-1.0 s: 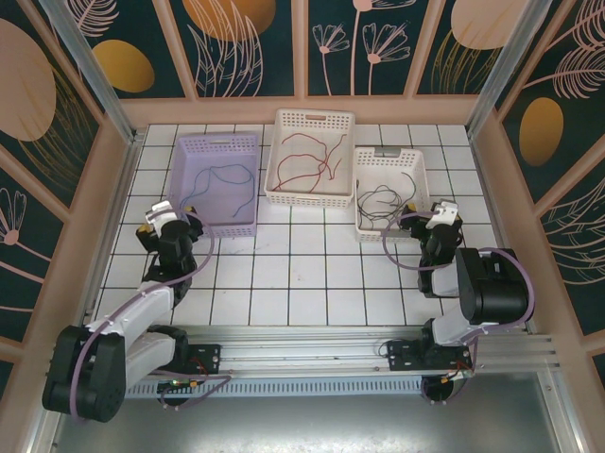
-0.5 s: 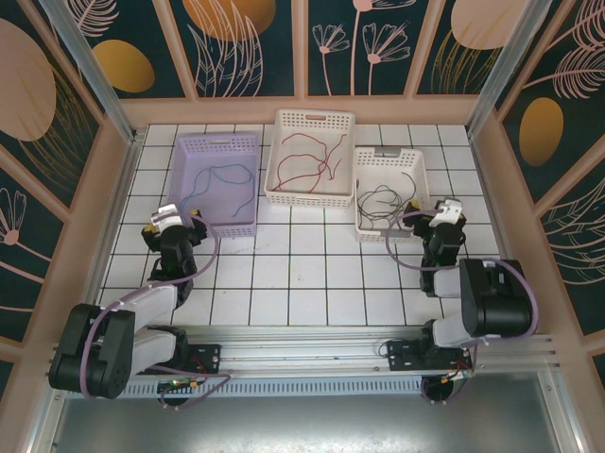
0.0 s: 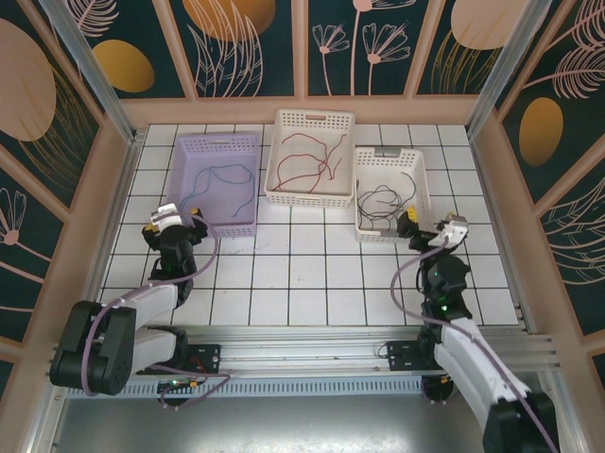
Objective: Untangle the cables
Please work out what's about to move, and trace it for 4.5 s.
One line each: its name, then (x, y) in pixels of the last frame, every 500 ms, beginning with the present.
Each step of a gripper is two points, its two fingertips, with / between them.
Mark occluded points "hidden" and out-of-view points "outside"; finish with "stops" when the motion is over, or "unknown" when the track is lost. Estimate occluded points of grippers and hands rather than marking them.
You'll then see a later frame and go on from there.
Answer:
small white basket with dark cables: (391, 193) (391, 193) (391, 193) (391, 193) (391, 191) (391, 178) (390, 166) stops
robot's right gripper: (414, 206)/(449, 213) (406, 223)/(437, 235) (386, 244)/(413, 259) (387, 236)/(410, 253) (383, 222)/(405, 239) (380, 202)/(401, 219) (387, 189)/(410, 201) (423, 212)/(452, 224) (417, 215)/(448, 222) (412, 201)/(443, 206)

